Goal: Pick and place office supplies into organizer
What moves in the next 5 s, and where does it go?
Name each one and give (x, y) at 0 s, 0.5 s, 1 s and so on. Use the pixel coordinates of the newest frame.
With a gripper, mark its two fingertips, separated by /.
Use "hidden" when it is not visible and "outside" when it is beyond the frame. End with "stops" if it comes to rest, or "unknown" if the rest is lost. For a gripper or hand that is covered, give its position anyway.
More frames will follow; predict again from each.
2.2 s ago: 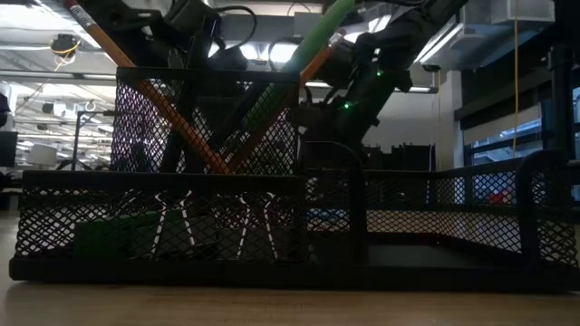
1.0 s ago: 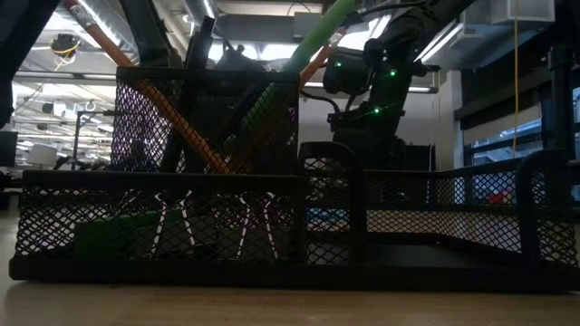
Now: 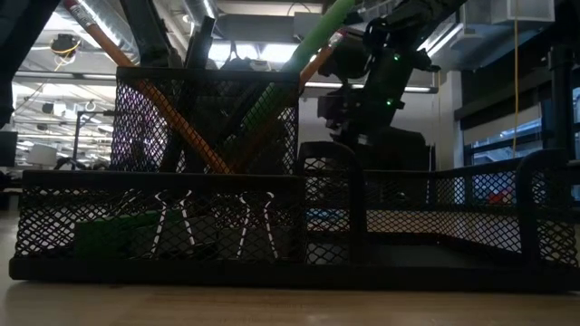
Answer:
blue sticky note pad: (323, 216) (321, 216) (318, 215) (314, 211) (310, 200) (309, 197) (308, 197) (308, 197) (309, 195) (316, 169) (334, 105)
left gripper: (270, 214)/(283, 211) (272, 214)/(283, 211) (274, 214)/(283, 212) (274, 214)/(283, 212) (274, 214)/(283, 212) (274, 214)/(283, 212) (274, 214)/(283, 212) (274, 214)/(283, 212) (270, 209)/(279, 207) (253, 185)/(262, 183) (221, 150)/(228, 148)
right gripper: (344, 188)/(362, 208) (337, 191)/(349, 214) (330, 195)/(337, 218) (325, 201)/(329, 214) (322, 199)/(325, 204) (321, 195)/(323, 201) (320, 194)/(323, 199) (320, 194)/(323, 199) (322, 192)/(324, 197) (320, 159)/(323, 164) (332, 79)/(336, 83)

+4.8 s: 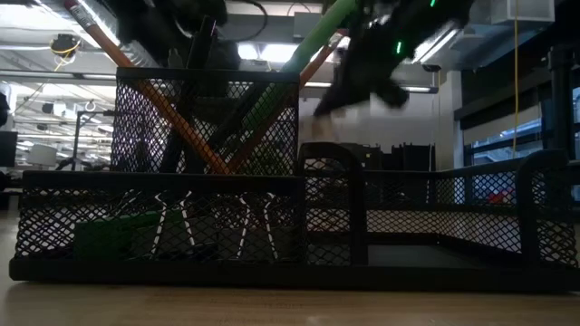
blue sticky note pad: (324, 131) (349, 65) (408, 83) (399, 92) (391, 121) (384, 150) (376, 179) (371, 190) (376, 195) (381, 197) (382, 198)
left gripper: (234, 156)/(241, 154) (203, 141)/(209, 139) (166, 147)/(171, 143) (152, 140)/(159, 137) (153, 139)/(160, 135) (155, 137)/(161, 133) stops
right gripper: (314, 112)/(317, 117) (359, 28)/(363, 34) (433, 36)/(439, 43) (448, 30)/(454, 38) (439, 59)/(448, 69) (431, 88)/(442, 100) (422, 117)/(436, 130) (418, 129)/(435, 147) (428, 140)/(447, 156) (430, 142)/(449, 159) (431, 144)/(450, 161)

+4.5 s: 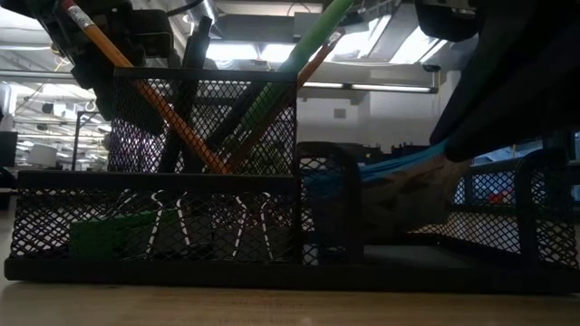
blue sticky note pad: (381, 197) (382, 198) (384, 199) (383, 207) (385, 222) (394, 252) stops
left gripper: (156, 135)/(162, 130) (156, 135)/(162, 130) (156, 135)/(162, 130) (156, 135)/(163, 130) (158, 133)/(164, 128) (160, 125)/(167, 121) (183, 74)/(190, 71) (181, 47)/(188, 45) (163, 34)/(169, 32) (116, 52)/(123, 50) (106, 80)/(113, 78)
right gripper: (430, 142)/(449, 159) (431, 144)/(450, 161) (432, 145)/(451, 162) (426, 143)/(460, 165) (423, 120)/(471, 147) (433, 41)/(485, 65) outside outside (356, 32)/(395, 52) (428, 39)/(469, 67) (443, 51)/(478, 75)

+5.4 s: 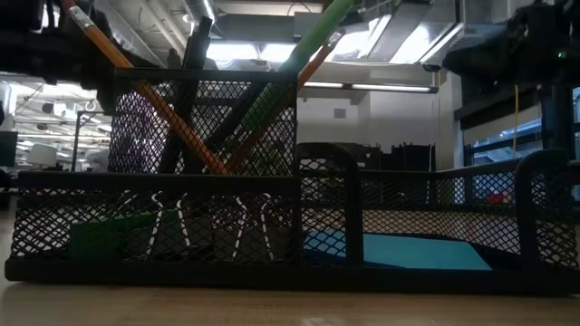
left gripper: (106, 110)/(113, 109) (119, 110)/(126, 107) (132, 110)/(140, 106) (142, 110)/(149, 105) (149, 110)/(156, 105) stops
right gripper: (442, 62)/(478, 85) (442, 81)/(481, 104) (441, 99)/(484, 124) (440, 106)/(485, 131) stops

